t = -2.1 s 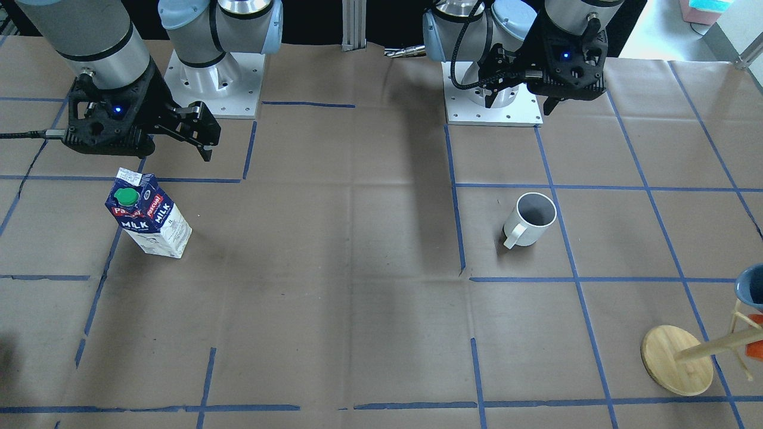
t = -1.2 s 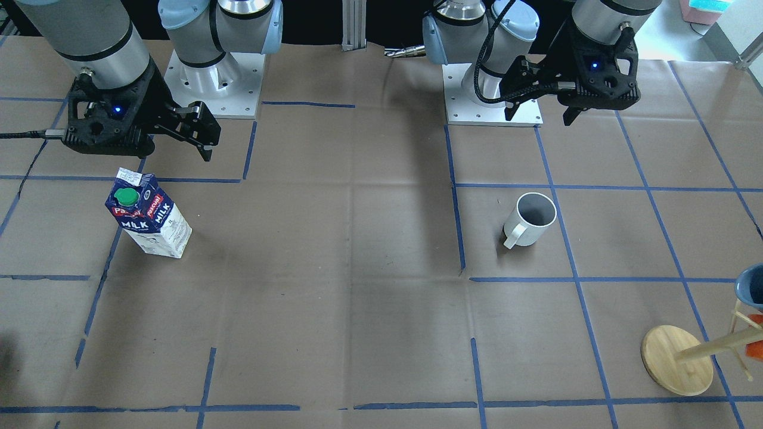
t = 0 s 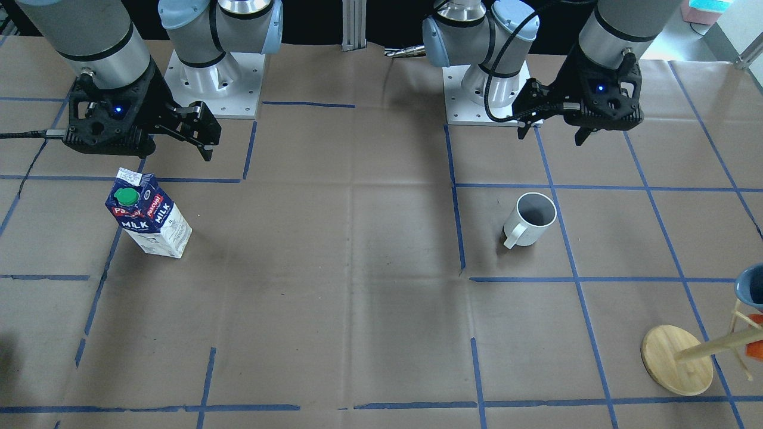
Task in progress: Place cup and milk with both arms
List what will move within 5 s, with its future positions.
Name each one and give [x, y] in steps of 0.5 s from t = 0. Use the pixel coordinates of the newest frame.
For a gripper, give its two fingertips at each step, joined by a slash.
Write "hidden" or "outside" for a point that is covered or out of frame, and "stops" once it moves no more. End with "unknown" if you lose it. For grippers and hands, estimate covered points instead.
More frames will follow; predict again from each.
white mug: [529, 220] [529, 220] [529, 220] [529, 220] [529, 222] [527, 226] [493, 265] [457, 305] [401, 348] [384, 355] [381, 350]
robot's left gripper: [572, 141]/[520, 135] [591, 180]/[546, 176] [581, 205]/[539, 200] [573, 213]/[533, 207] [562, 219]/[533, 216] [550, 225]/[548, 224] [529, 254]/[528, 254] [471, 309]/[469, 309] [419, 350]/[417, 350] [401, 341]/[399, 341] [398, 335]/[395, 336]

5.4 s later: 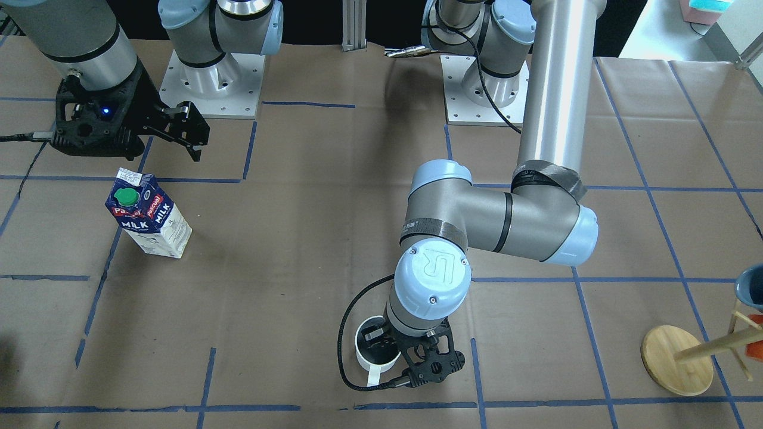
blue and white milk carton: [149, 216] [149, 216] [149, 216] [149, 216] [149, 216] [149, 216] [141, 217] [125, 220] [127, 237] [181, 274] [278, 323]
robot's left gripper: [406, 332]/[392, 337] [469, 277]/[417, 287] [530, 140]/[469, 136] [534, 91]/[482, 88] [533, 96]/[483, 94] [538, 122]/[487, 120] stops
robot's right gripper: [196, 156]/[135, 154] [149, 151]/[89, 150] [134, 159]/[79, 157] [147, 178]/[96, 172] [153, 199]/[105, 193] [156, 204]/[112, 199] [148, 206]/[120, 203] [126, 205]/[93, 201] [125, 223]/[87, 221] [226, 288]/[186, 293] [322, 337]/[285, 342]

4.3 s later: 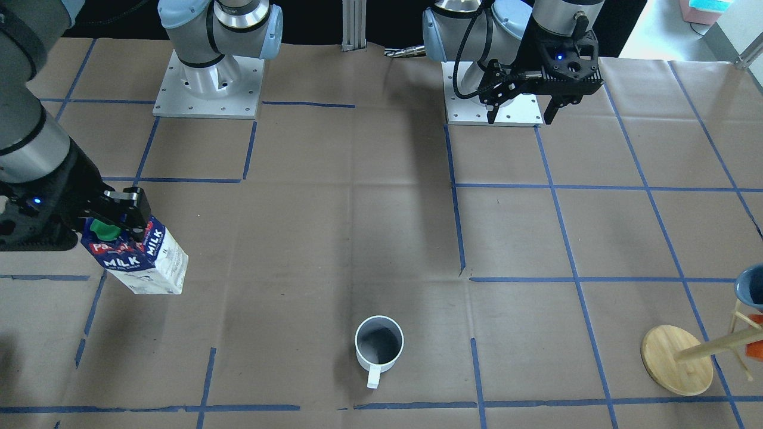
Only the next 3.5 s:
blue and white milk carton: [136, 251] [233, 300] [323, 346] stops
robot's right gripper: [167, 255]/[127, 257] [287, 322]/[247, 327] [335, 340]/[299, 345] [338, 341]/[300, 346] [338, 322]/[280, 331] [295, 243]/[235, 254] [223, 165]/[160, 172] [216, 118]/[158, 118]

